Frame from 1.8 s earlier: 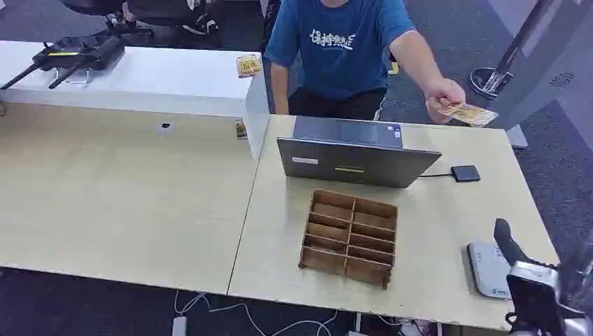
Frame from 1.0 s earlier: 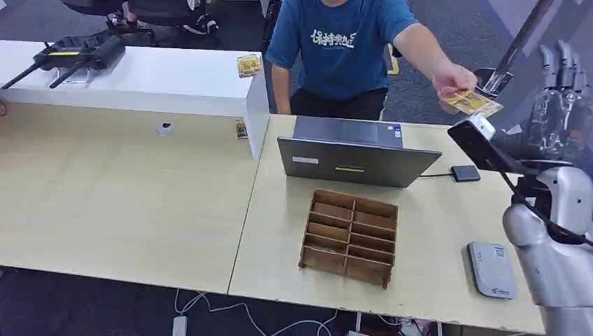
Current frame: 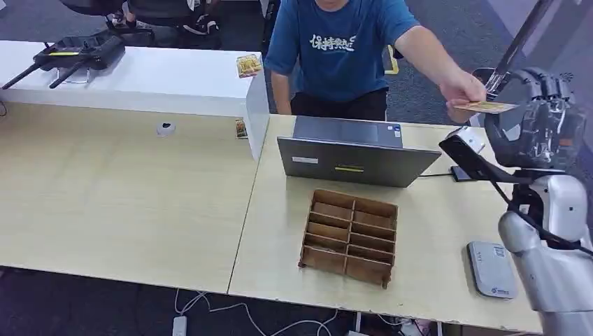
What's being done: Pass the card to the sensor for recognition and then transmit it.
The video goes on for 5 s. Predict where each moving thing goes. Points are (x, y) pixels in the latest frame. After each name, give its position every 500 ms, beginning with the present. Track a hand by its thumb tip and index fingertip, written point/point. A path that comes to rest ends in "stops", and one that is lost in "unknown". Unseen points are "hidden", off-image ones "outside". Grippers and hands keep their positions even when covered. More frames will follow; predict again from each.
yellow printed card: (485, 107) (491, 106) (491, 107) (513, 108) (537, 117) (555, 155) (574, 193) (586, 229) (571, 257) (555, 274) (537, 272)
five-fingered robot hand: (490, 113)/(505, 76) (502, 106)/(510, 97) (502, 108)/(511, 98) (529, 108)/(537, 102) (553, 110)/(561, 105) outside outside outside outside (578, 281)/(583, 273) (557, 279)/(562, 271)
human hand on the right: (476, 100)/(462, 110) (471, 114)/(462, 123) (455, 133)/(450, 140) (459, 133)/(460, 139) (461, 133)/(466, 137) (461, 133)/(466, 137) (461, 133)/(465, 137) (460, 133)/(465, 137) (459, 135)/(464, 138) (456, 145)/(470, 152) (452, 166)/(482, 179)

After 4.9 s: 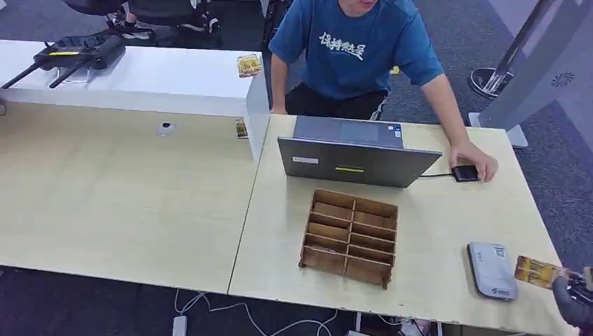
yellow printed card: (539, 273) (526, 270) (514, 268) (510, 273) (509, 276) (505, 269) (498, 258) (498, 226) (496, 224) (507, 188) (496, 141)
five-fingered robot hand: (561, 279)/(565, 272) (545, 276)/(550, 269) (531, 274)/(537, 267) (527, 276)/(533, 271) (525, 277)/(531, 272) (521, 271)/(527, 265) (515, 261)/(522, 254) (517, 230)/(523, 224) (516, 226)/(522, 220) (524, 193)/(531, 184) (508, 144)/(516, 136)
human hand on the right: (452, 165)/(483, 179) (451, 168)/(478, 180) (450, 171)/(473, 181) (451, 171)/(471, 182) (456, 169)/(471, 182) (454, 169)/(472, 182) (448, 170)/(474, 181) (450, 171)/(473, 179) (443, 165)/(466, 172) (448, 138)/(454, 153) (460, 111)/(455, 125)

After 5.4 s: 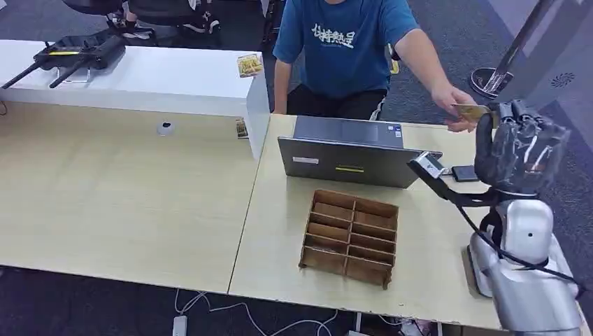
yellow printed card: (476, 113) (456, 105) (449, 107) (443, 106) (266, 64) (254, 66) stops
five-fingered robot hand: (485, 117)/(494, 109) (466, 107)/(475, 99) (456, 110)/(463, 99) (451, 117)/(464, 91) (445, 132)/(471, 72) (446, 134)/(472, 74) (462, 192)/(513, 145) (479, 251)/(555, 216) (486, 271)/(567, 242) (459, 290)/(530, 260) (401, 301)/(468, 263)
human hand on the right: (471, 102)/(464, 117) (448, 74)/(452, 103) (451, 76)/(450, 102) (448, 73)/(446, 104) (294, 42)/(280, 61) (309, 53)/(307, 67) (332, 77)/(332, 89) (355, 101)/(357, 110) (378, 129)/(383, 137) (370, 127)/(374, 136) (365, 128)/(369, 136)

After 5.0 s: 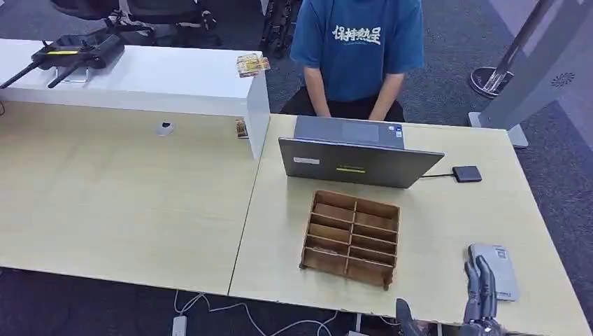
five-fingered robot hand: (401, 301)/(468, 263) (386, 294)/(443, 254) (371, 288)/(419, 245) (360, 283)/(399, 237) (365, 283)/(396, 236) (369, 284)/(392, 237) (369, 284)/(389, 236) (366, 282)/(384, 233) stops

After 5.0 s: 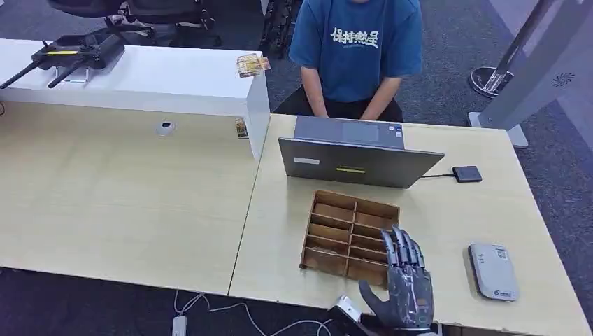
five-fingered robot hand: (362, 283)/(383, 231) (363, 278)/(380, 227) (371, 286)/(384, 235) (369, 285)/(385, 234) (369, 285)/(385, 234) (369, 284)/(385, 234) (370, 284)/(385, 234) (372, 282)/(384, 238) (377, 271)/(380, 252) (378, 266)/(380, 252) (379, 260)/(382, 250)

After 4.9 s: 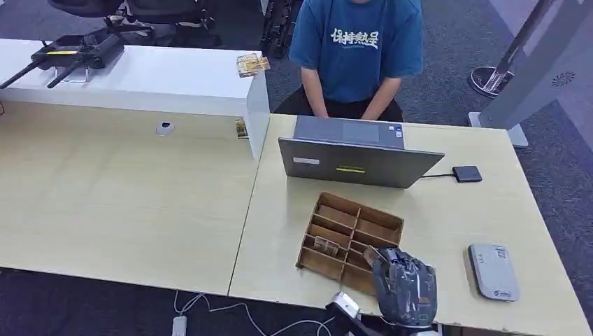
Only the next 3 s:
yellow printed card: (377, 260) (375, 246) (483, 258) (510, 270) (508, 239) (496, 133) (487, 78)
five-fingered robot hand: (378, 263)/(381, 252) (381, 251)/(385, 242) (494, 274)/(507, 265) (521, 287)/(534, 279) (518, 252)/(531, 245) (502, 138)/(514, 130) (486, 82)/(497, 73)
human hand on the right: (359, 127)/(361, 136) (359, 127)/(361, 136) (347, 115)/(350, 122) (380, 78)/(384, 86) (414, 74)/(422, 83) (438, 85)/(455, 96) (470, 78)/(487, 73)
human hand on the left: outside outside (322, 117)/(317, 124) (314, 115)/(307, 122) (308, 114)/(300, 122) stops

